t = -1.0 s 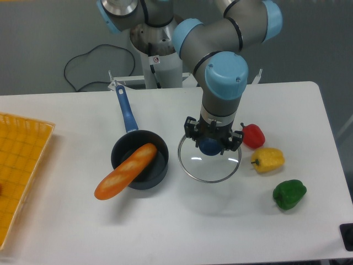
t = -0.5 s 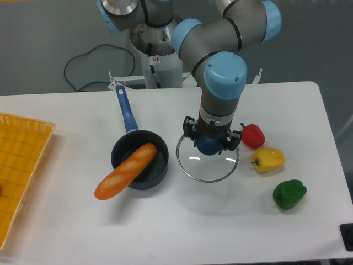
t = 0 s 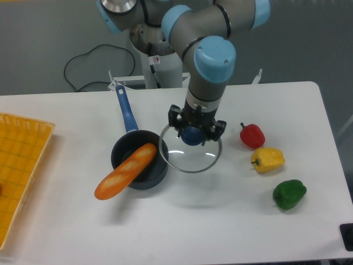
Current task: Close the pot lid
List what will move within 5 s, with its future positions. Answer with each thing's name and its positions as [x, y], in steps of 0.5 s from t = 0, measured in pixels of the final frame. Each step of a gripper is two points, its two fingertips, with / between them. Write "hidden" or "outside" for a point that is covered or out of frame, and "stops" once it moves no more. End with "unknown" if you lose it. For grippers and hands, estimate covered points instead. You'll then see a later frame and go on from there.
glass lid with blue knob: [190, 147] [168, 141] [156, 147] [151, 149] [147, 153] [143, 156] [141, 157] [139, 158] stops
gripper: [198, 141]/[189, 138] [174, 135]/[164, 131] [162, 142]/[152, 139] [156, 141]/[146, 139] [153, 147]/[143, 144] [149, 149]/[139, 147] [146, 150]/[137, 148] [143, 152]/[134, 150] [143, 153]/[133, 150] [144, 153]/[130, 149] [146, 153]/[128, 148]

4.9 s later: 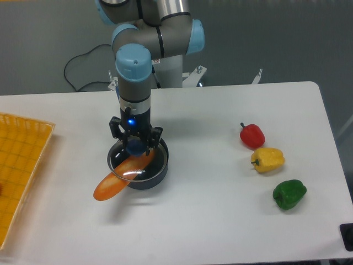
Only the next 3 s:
gripper: [146, 153]/[128, 148] [148, 153]/[127, 147] [151, 153]/[127, 147] [154, 152]/[125, 145] [170, 154]/[139, 150] [208, 150]/[178, 140] [242, 143]/[215, 126]

